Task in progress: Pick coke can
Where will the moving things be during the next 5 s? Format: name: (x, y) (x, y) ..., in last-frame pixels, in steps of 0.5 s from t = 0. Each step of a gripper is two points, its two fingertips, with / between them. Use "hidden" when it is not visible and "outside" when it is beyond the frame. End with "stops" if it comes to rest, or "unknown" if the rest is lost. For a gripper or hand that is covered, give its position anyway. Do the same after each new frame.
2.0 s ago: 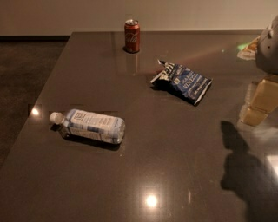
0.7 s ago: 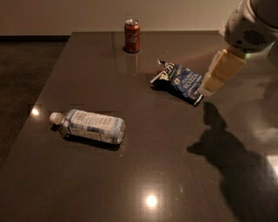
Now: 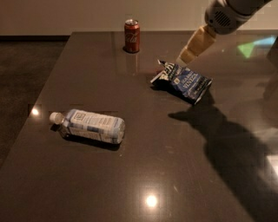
robot gripper with yellow fingers: (180, 63)/(208, 16) (172, 57)/(201, 14) (163, 50)/(194, 12) (155, 45)/(188, 11) (149, 41)/(182, 11) (140, 38)/(174, 12) (138, 39)/(171, 13) (135, 39)/(166, 17) (132, 39)/(162, 20) (128, 39)/(156, 24) (124, 39)/(153, 25)

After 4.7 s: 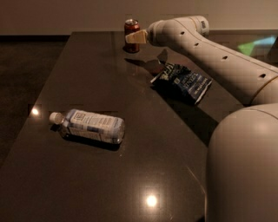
red coke can: (132, 36) (132, 36) (132, 36) (132, 36) (132, 36) (131, 36) (131, 35) (130, 33) (124, 29) (120, 29) (116, 30)
robot gripper with yellow fingers: (127, 39)/(155, 25) (123, 40)/(152, 26) (119, 40)/(148, 26) (115, 39)/(144, 26) (114, 36)/(141, 25) (120, 34)/(135, 26) (121, 32)/(133, 25) (120, 30)/(132, 23) (113, 26)/(125, 20) (108, 27)/(121, 19) (104, 27)/(117, 19)

